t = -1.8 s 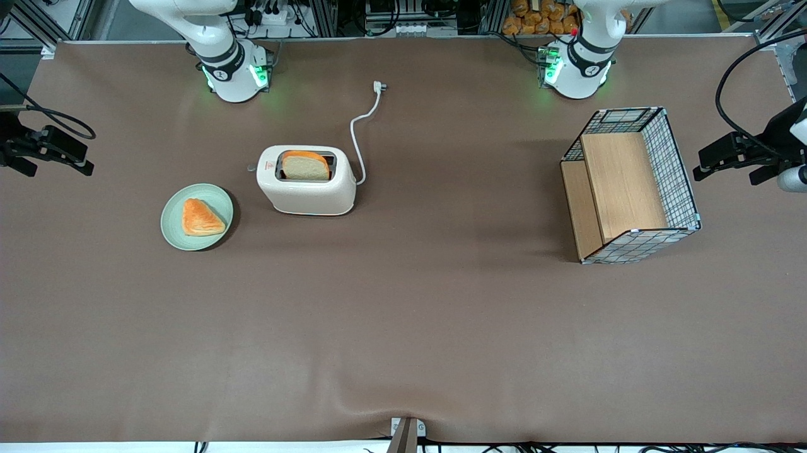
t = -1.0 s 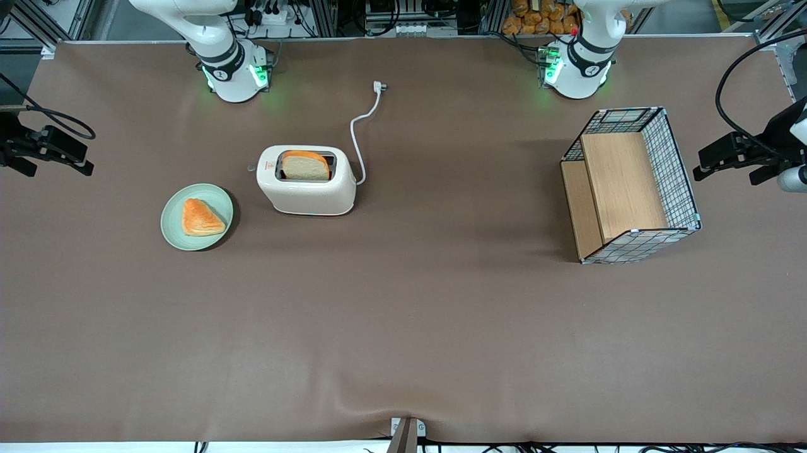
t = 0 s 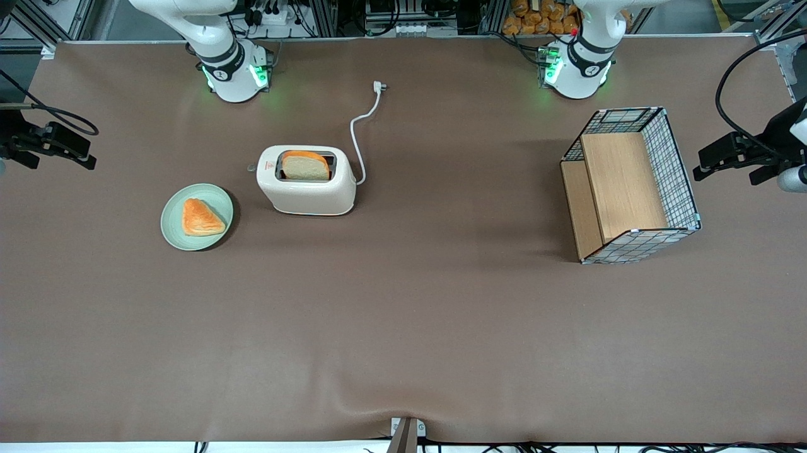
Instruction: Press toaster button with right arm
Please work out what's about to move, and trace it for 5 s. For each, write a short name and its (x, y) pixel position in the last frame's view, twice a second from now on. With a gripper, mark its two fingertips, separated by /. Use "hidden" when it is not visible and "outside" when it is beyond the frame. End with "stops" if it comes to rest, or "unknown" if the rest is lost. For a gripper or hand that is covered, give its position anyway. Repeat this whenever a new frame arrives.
gripper: (40, 165)/(93, 165) (73, 166)/(119, 165) (139, 160)/(150, 159) (177, 156)/(178, 156) (206, 154)/(206, 154) (224, 156)/(224, 156) (240, 159)/(240, 159) (247, 161)/(248, 161) (249, 163)/(249, 163) stops

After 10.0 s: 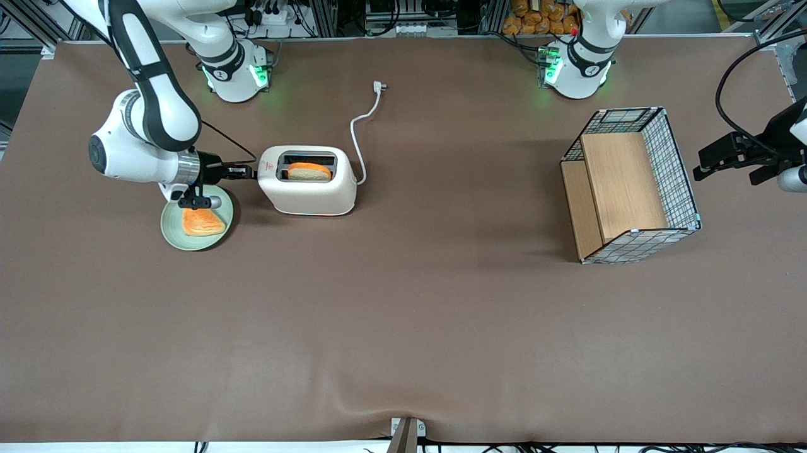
gripper: (258, 175)/(258, 175) (251, 171)/(251, 171) (224, 167)/(232, 167) (177, 173)/(208, 171) (123, 187)/(163, 183) (65, 187)/(113, 185) (38, 177)/(88, 176) (31, 167)/(83, 168) stops

